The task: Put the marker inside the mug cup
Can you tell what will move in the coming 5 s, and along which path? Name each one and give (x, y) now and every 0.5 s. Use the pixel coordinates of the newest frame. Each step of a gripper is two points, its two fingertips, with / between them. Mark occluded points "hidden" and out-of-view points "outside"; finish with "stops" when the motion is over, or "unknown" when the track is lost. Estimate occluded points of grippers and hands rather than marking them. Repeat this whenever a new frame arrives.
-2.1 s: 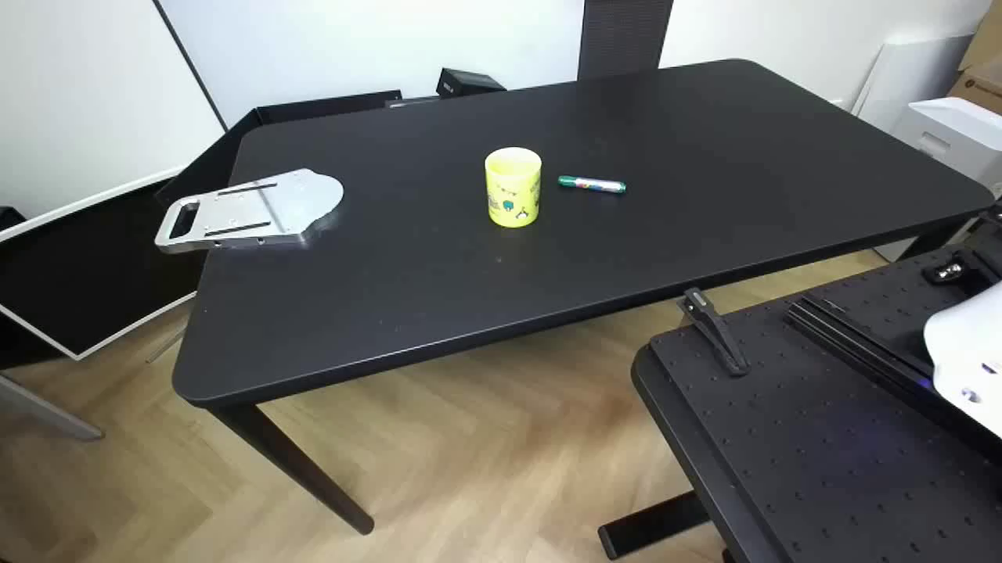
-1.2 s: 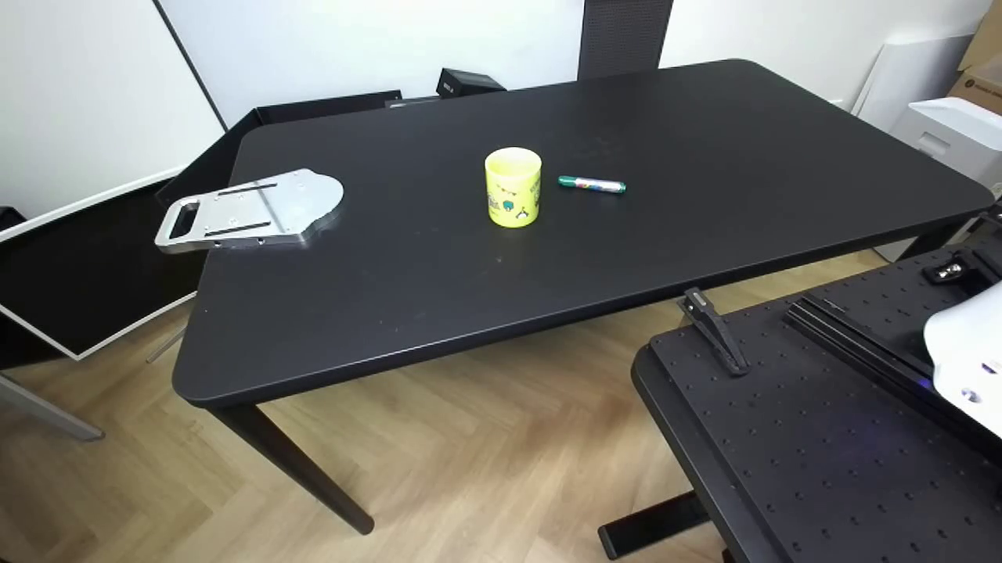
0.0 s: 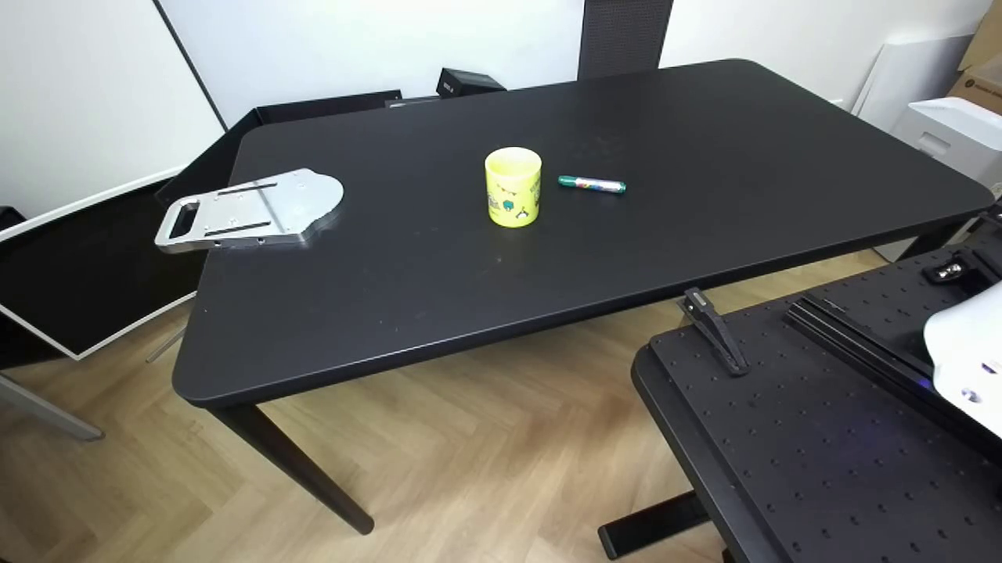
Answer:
gripper: outside outside (673, 24)/(661, 49) (632, 96)/(644, 120) (619, 119)/(632, 142) (624, 119)/(635, 143) (627, 134)/(629, 159) (617, 148)/(618, 175) (615, 160)/(616, 187) (616, 176)/(617, 190) (633, 170)/(633, 176)

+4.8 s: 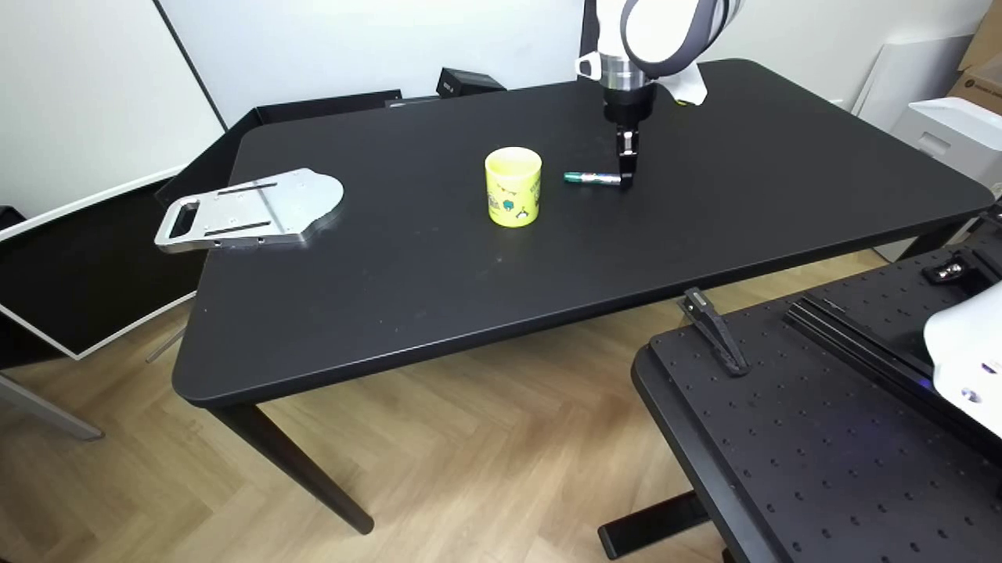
green-capped marker: (598, 178) (605, 153) (591, 122) (597, 106) (606, 93) (595, 88) (565, 88) (546, 99) (524, 123) (513, 141) (512, 167)
gripper: (625, 177)/(625, 184) (636, 152)/(636, 158) (618, 118)/(619, 125) (649, 85)/(654, 90) (653, 56)/(662, 59) (614, 64)/(624, 66) (584, 61)/(593, 64) (565, 73)/(574, 76) (541, 99)/(550, 102) (527, 116)/(537, 119) (517, 118)/(536, 124)

